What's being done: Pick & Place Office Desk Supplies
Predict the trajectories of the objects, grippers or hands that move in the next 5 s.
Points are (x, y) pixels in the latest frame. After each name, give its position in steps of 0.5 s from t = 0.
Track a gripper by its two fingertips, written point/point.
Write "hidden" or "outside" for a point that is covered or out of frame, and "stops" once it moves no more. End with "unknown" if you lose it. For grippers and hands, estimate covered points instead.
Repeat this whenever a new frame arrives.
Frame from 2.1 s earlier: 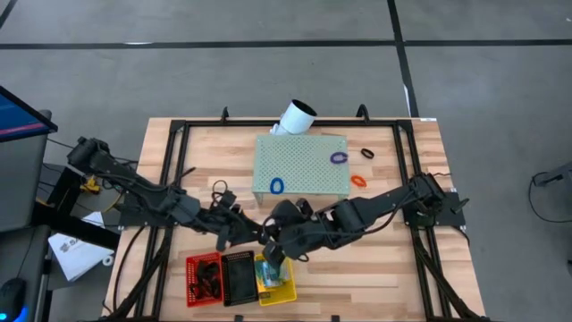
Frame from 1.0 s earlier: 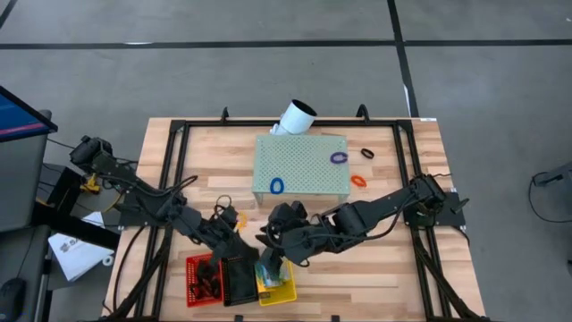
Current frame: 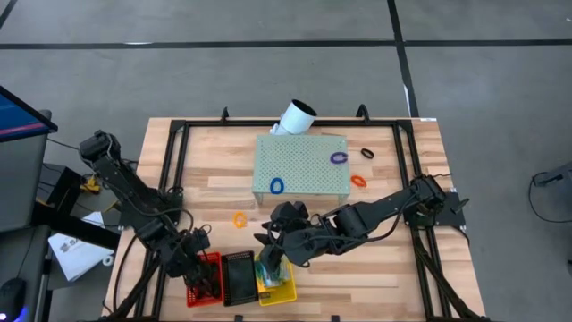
dark gray hair tie: hidden hidden hidden hidden hidden hidden hidden hidden (293, 252) (286, 238) (278, 224)
robot's left gripper: (201, 266)/(202, 267) (204, 258)/(207, 268) (215, 262)/(212, 272) (224, 230)/(215, 239) (226, 220)/(216, 228) (226, 219)/(215, 227) (225, 219)/(215, 226) (225, 222)/(214, 230) (239, 248)/(234, 257) (264, 229)/(260, 248) (271, 218)/(269, 235)
robot's right gripper: (254, 234)/(262, 226) (262, 233)/(270, 224) (304, 230)/(314, 228) (319, 225)/(330, 225) (309, 213)/(323, 213) (310, 218)/(323, 218) (312, 220)/(319, 220) (310, 237)/(310, 237) (295, 247)/(295, 247) (282, 219)/(282, 219) (279, 215)/(279, 215)

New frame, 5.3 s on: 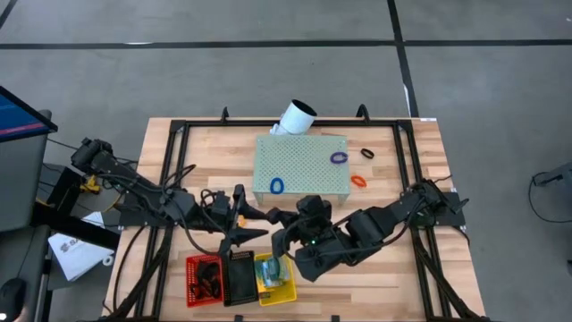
dark gray hair tie: (273, 216) hidden hidden hidden hidden hidden (204, 287) stops
robot's left gripper: (271, 217)/(269, 230) (272, 215)/(272, 216) (255, 226)/(255, 226) (202, 278)/(202, 278) (201, 279)/(200, 286) (199, 274)/(196, 289) (209, 246)/(204, 257) (208, 200)/(202, 213) (221, 202)/(215, 216) (221, 195)/(215, 207) (223, 197)/(217, 209)
robot's right gripper: (277, 211)/(277, 211) (275, 208)/(275, 208) (273, 210)/(281, 206) (272, 211)/(282, 205) (272, 212)/(282, 207) (272, 212)/(282, 207) (300, 211)/(310, 207) (315, 166)/(324, 163) (376, 83)/(384, 83) (386, 55)/(393, 58) (387, 101)/(393, 103)

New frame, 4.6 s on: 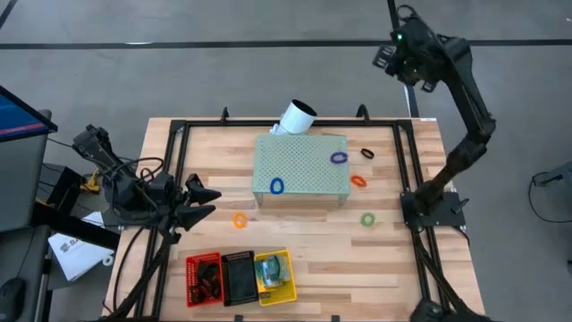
robot's right gripper: (393, 69)/(399, 72) (387, 112)/(393, 114) (379, 146)/(384, 149) (369, 156)/(372, 160) (369, 156)/(373, 160) (370, 154)/(373, 158) (371, 152)/(373, 156) (366, 154)/(369, 158) (368, 156)/(368, 157) (366, 151)/(366, 151) (372, 142)/(372, 142)

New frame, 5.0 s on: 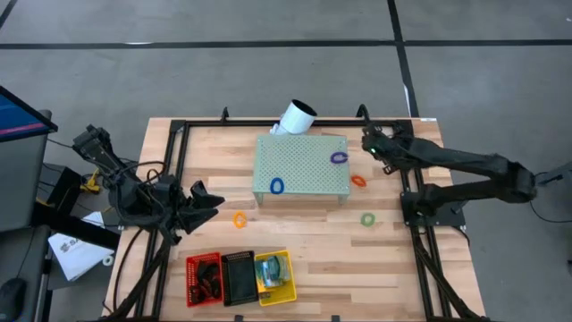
dark brown hair tie: hidden (338, 157) (294, 184) (273, 197) (272, 199) (272, 199) hidden hidden hidden hidden (205, 285)
robot's left gripper: (224, 201)/(217, 211) (238, 224)/(233, 237) (253, 223)/(253, 242) (260, 199)/(265, 219) (265, 196)/(269, 211) (270, 200)/(270, 200) (259, 223)/(259, 224) (215, 274)/(215, 274) (200, 283)/(200, 285) (203, 275)/(202, 289) (211, 263)/(208, 279)
robot's right gripper: (372, 142)/(372, 142) (342, 158)/(342, 158) (294, 190)/(294, 190) (278, 199)/(278, 199) (279, 199)/(279, 199) (279, 197)/(279, 197) (278, 190)/(279, 190) (276, 186)/(277, 186) (276, 186)/(277, 186) (276, 187)/(277, 187) (301, 192)/(303, 191)

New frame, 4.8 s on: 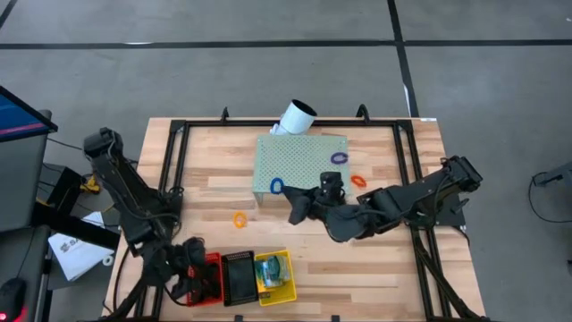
robot's left gripper: (208, 271)/(206, 288) (222, 240)/(217, 255) (233, 200)/(225, 216) (235, 204)/(227, 220) (238, 205)/(231, 219) (241, 206)/(233, 219) (237, 205)/(227, 218) stops
robot's right gripper: (282, 187)/(284, 186) (327, 197)/(330, 197) (346, 164)/(357, 164) (351, 179)/(358, 164) (377, 172)/(385, 163) (375, 173)/(386, 175) (366, 166)/(372, 174) (368, 174)/(375, 182) (360, 183)/(368, 190) (363, 182)/(369, 187) (368, 183)/(369, 184)

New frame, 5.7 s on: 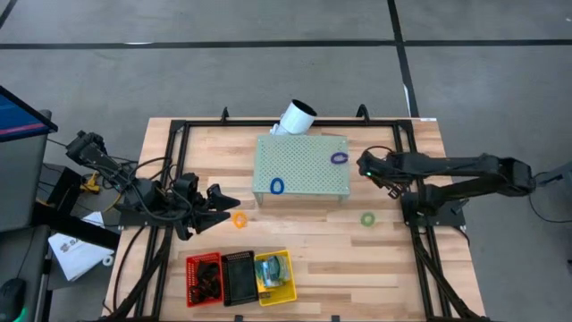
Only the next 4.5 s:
red-orange hair tie: hidden (354, 167) (331, 173) (308, 179) (290, 184) stops
robot's left gripper: (240, 203)/(230, 215) (246, 219)/(236, 233) (274, 204)/(273, 220) (285, 188)/(286, 200) (285, 184)/(286, 189) (286, 185)/(286, 185) (284, 183)/(284, 183) (284, 185)/(284, 190) (285, 177)/(284, 183) (285, 178)/(284, 183)
robot's right gripper: (371, 175)/(371, 175) (356, 171)/(356, 171) (322, 180)/(322, 180) (295, 186)/(296, 186) (295, 186)/(295, 186) stops

